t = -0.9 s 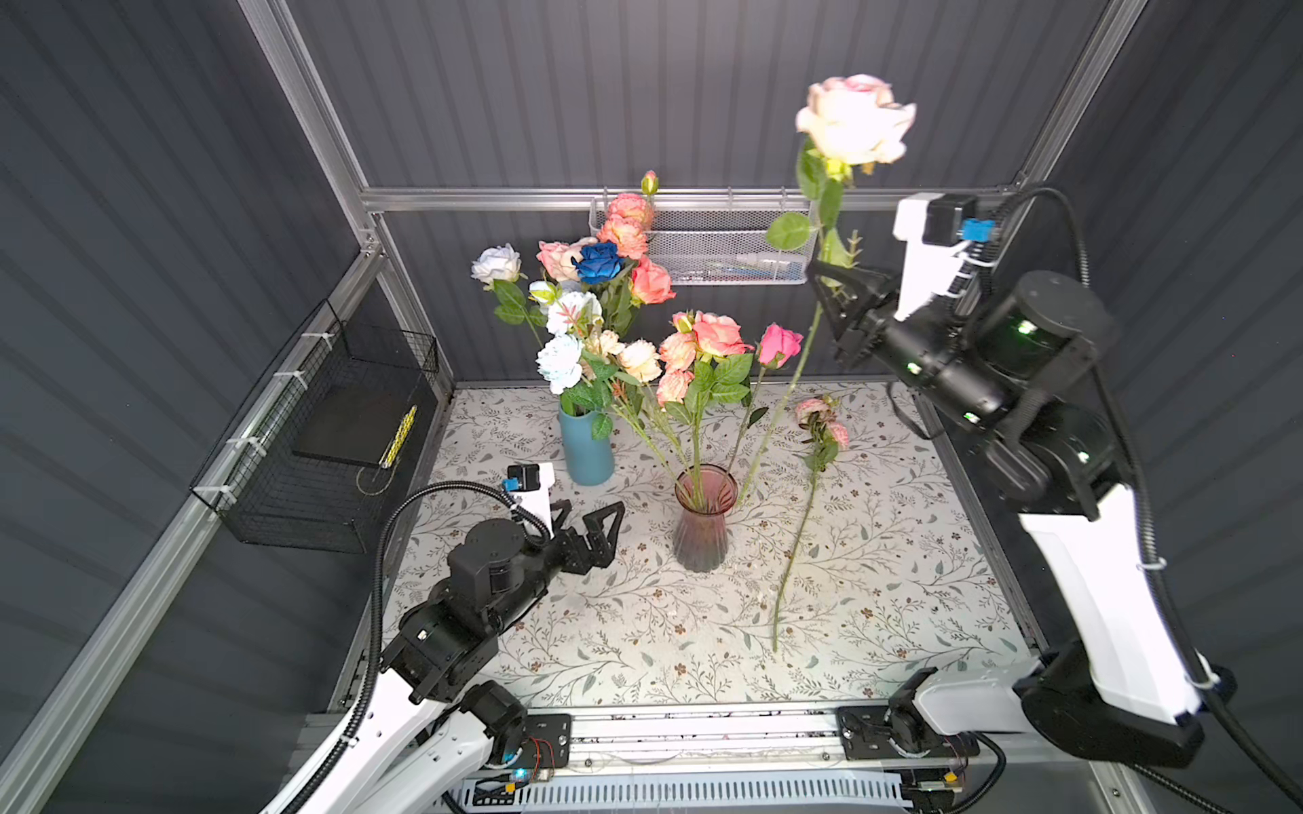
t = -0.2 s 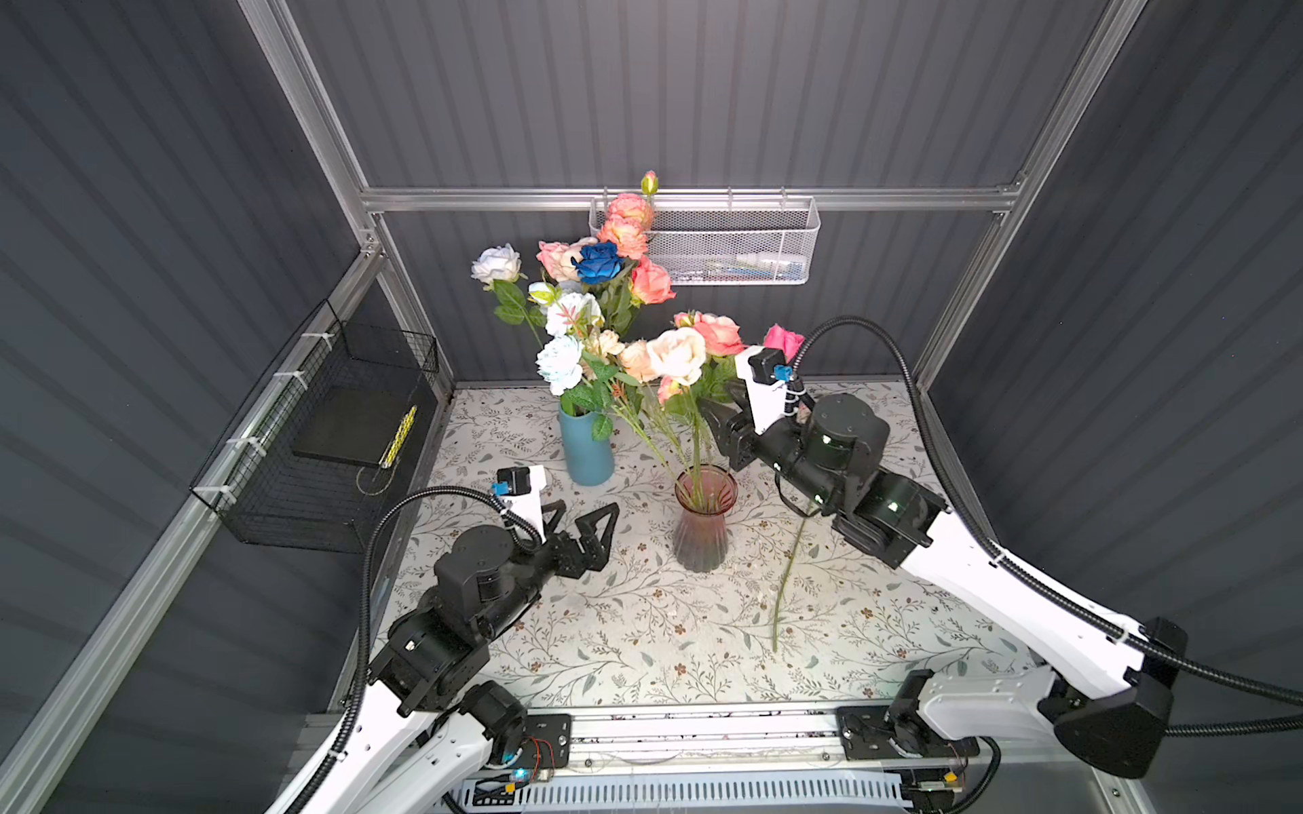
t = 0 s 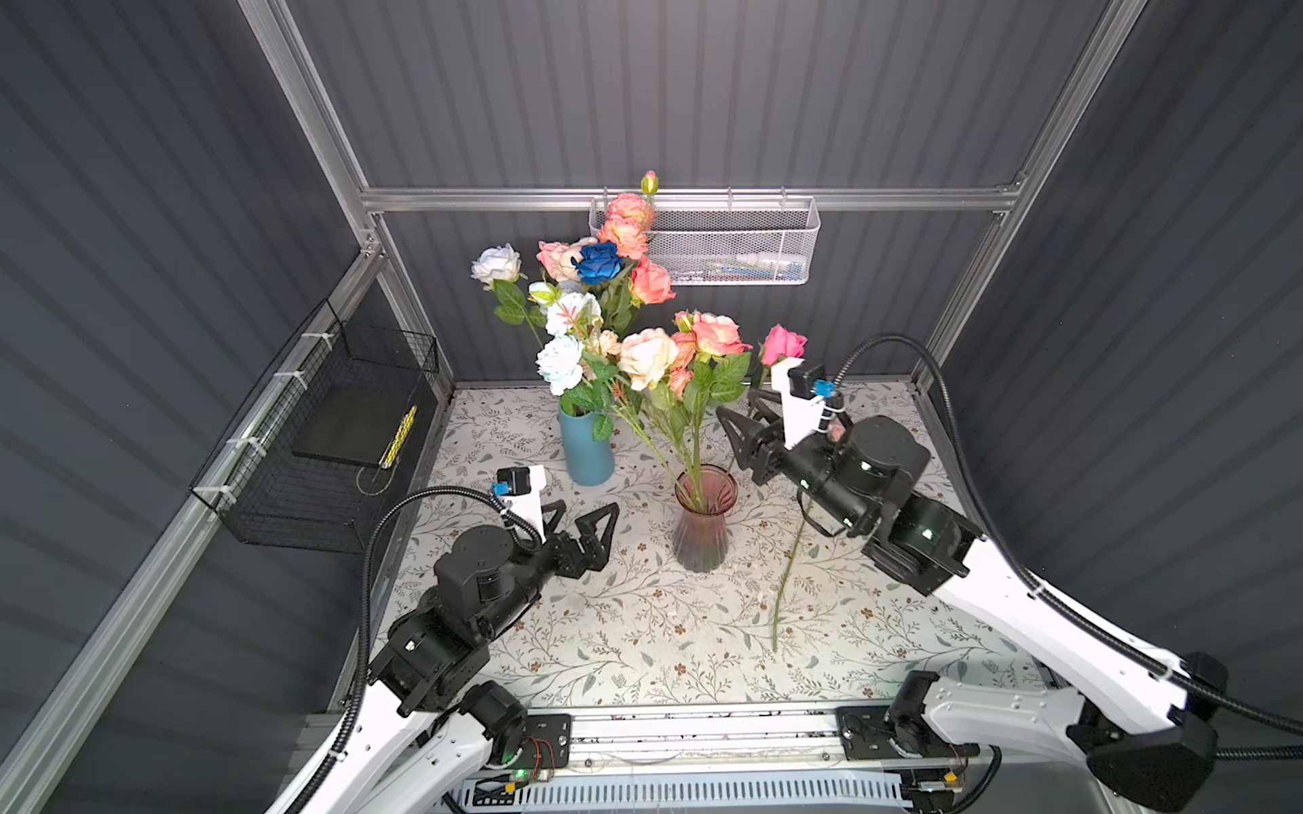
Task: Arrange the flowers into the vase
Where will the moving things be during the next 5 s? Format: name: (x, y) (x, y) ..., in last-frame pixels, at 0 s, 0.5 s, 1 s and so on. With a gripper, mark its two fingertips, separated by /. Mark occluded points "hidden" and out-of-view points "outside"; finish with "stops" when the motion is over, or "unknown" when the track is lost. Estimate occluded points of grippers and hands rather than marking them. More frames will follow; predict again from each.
pale pink peony spray with bud: (808, 476) (808, 476) (808, 476) (807, 476) (835, 430) (888, 344) (837, 217) (756, 230) (742, 317) (794, 406) (833, 473)
robot's right gripper: (718, 409)/(747, 392) (802, 446)/(833, 451) (796, 498)/(822, 508) (801, 497)/(815, 502) (823, 481)/(825, 482) (851, 440)/(853, 441) (785, 355)/(787, 354) (730, 321)/(733, 319) (714, 414)/(720, 410) (712, 462)/(741, 447) (740, 487)/(782, 463)

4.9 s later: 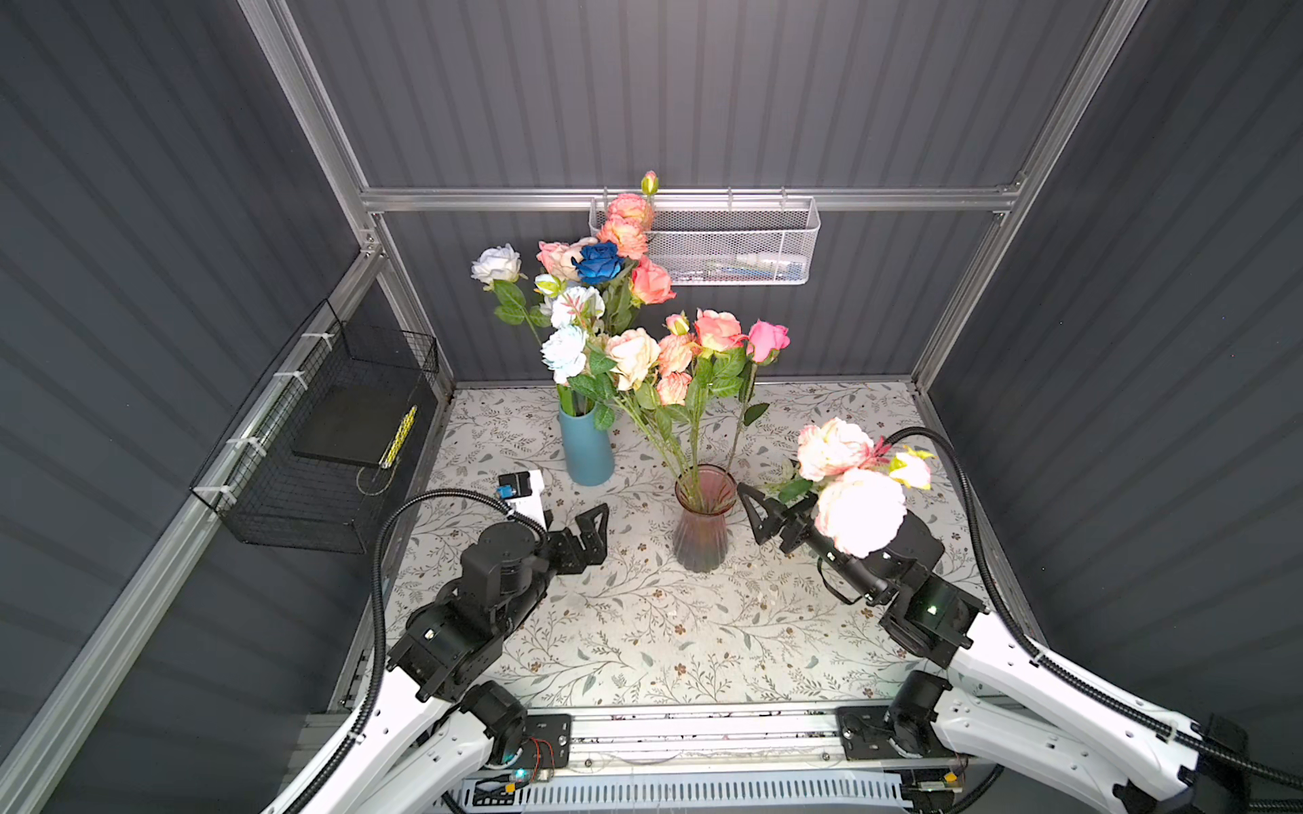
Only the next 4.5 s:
pale pink peony spray with bud: (839, 484) (795, 410) (758, 391) (795, 432) (801, 436) (807, 439) stops
robot's left gripper: (553, 513)/(607, 508) (565, 518)/(618, 511) (565, 515)/(619, 508) (559, 510)/(613, 501) (539, 497)/(596, 484) (459, 504)/(513, 477) (477, 504)/(528, 494) (492, 510)/(541, 501) stops
robot's right gripper: (739, 485)/(781, 462) (720, 439)/(753, 427) (719, 450)/(732, 446) (715, 492)/(758, 468) (735, 540)/(773, 513) (770, 514)/(817, 500) (798, 496)/(849, 494) (818, 487)/(871, 494) (852, 491)/(909, 500) (859, 490)/(910, 500)

